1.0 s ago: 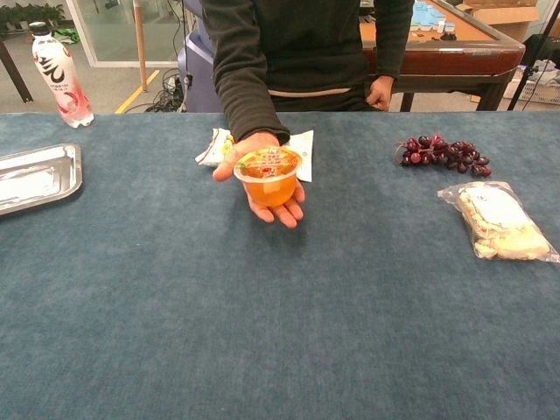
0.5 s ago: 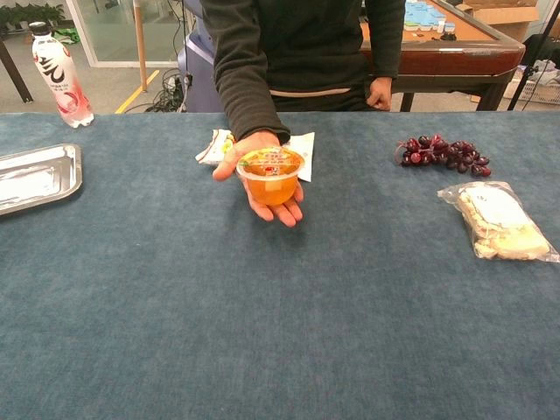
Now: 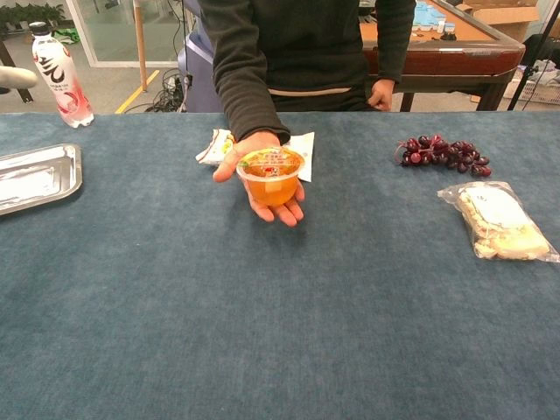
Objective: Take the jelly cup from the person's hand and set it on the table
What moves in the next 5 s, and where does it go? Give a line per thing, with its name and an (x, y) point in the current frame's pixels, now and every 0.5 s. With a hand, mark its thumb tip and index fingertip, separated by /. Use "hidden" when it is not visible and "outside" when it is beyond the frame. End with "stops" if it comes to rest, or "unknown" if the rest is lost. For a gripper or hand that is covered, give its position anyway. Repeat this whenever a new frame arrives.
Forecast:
orange jelly cup: (271, 176) (274, 174) (274, 174) (275, 174) (280, 174) (275, 175) (242, 158) (179, 153) (157, 194) (158, 206) (148, 209)
white five-fingered robot hand: (0, 171)/(36, 81) (140, 181)/(207, 86) (217, 182)/(285, 106) (260, 189)/(326, 127) (267, 200)/(325, 154) (267, 204)/(310, 166) (241, 184)/(277, 150) (178, 179)/(213, 148) (157, 218)/(196, 183) (155, 206)/(207, 146) (85, 163)/(118, 84)
human hand on the left: (217, 178)/(270, 220) (227, 186)/(269, 216) (232, 186)/(268, 217) (234, 186)/(269, 218) (235, 186)/(271, 217) (233, 186)/(265, 220) (232, 185)/(265, 213) (234, 184)/(271, 204) (235, 184)/(273, 200) (235, 185)/(277, 198) (235, 184)/(277, 196)

